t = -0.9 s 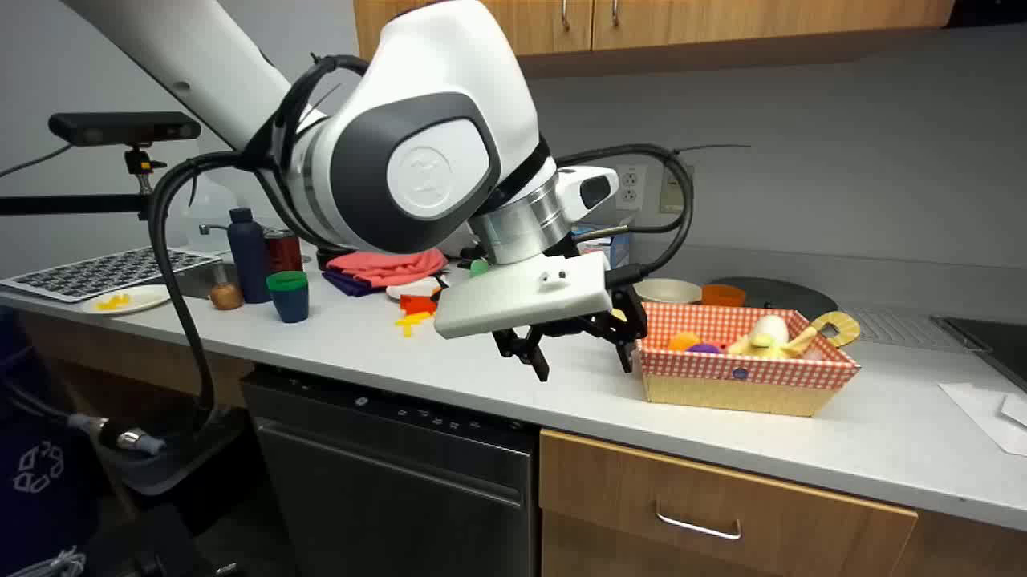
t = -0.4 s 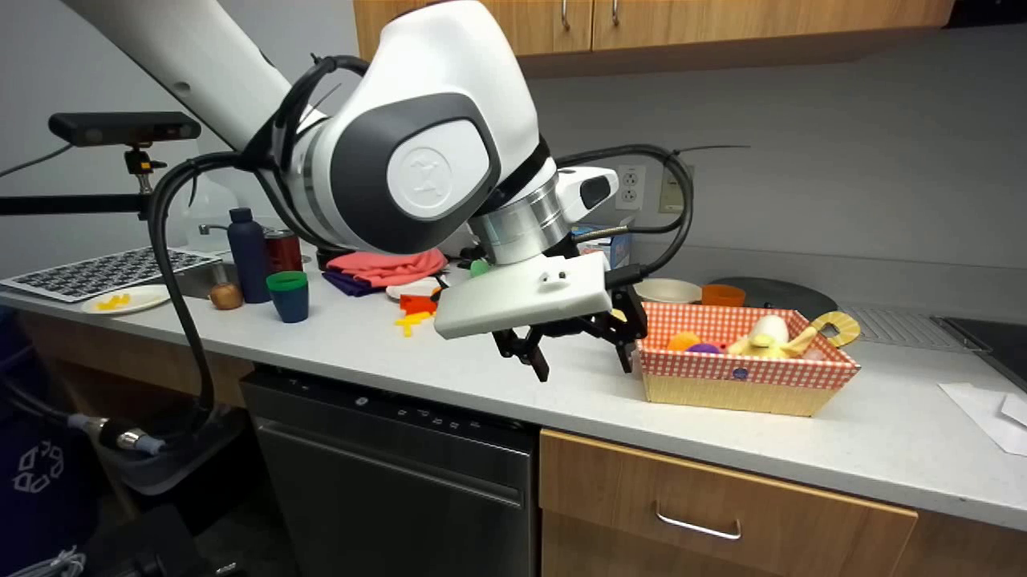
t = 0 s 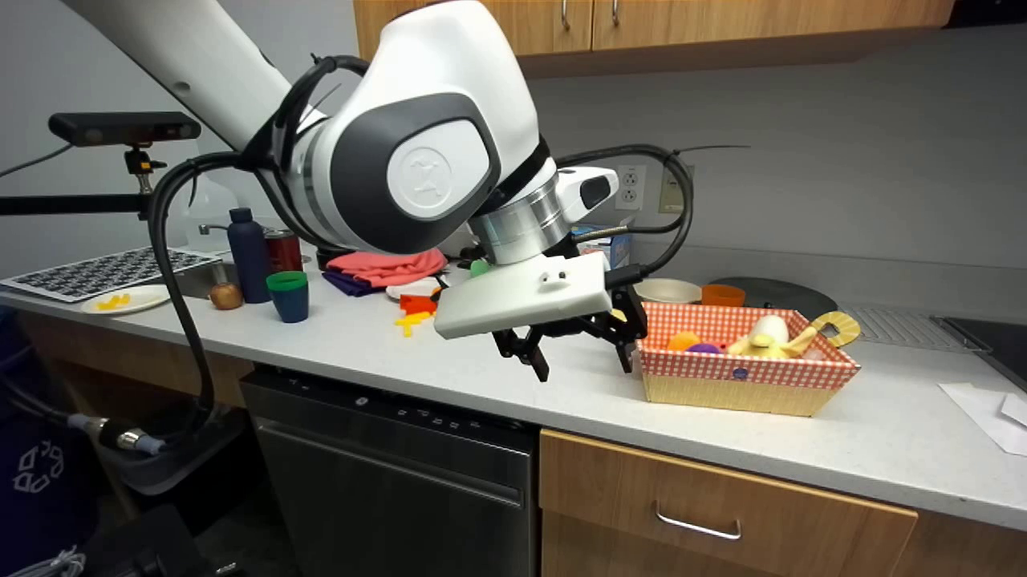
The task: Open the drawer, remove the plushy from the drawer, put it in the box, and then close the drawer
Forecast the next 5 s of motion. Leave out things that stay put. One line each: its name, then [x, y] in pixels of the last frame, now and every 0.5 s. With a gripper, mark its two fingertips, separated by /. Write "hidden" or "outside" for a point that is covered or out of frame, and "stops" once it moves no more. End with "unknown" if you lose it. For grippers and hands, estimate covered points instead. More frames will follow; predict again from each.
gripper: [626, 364]/[549, 375] [626, 364]/[549, 375] [636, 374]/[557, 382] [710, 466]/[627, 438] [724, 517]/[651, 472] [720, 556]/[652, 499] outside/[666, 558] outside/[712, 553] outside/[720, 541] outside/[725, 530] outside/[715, 533]

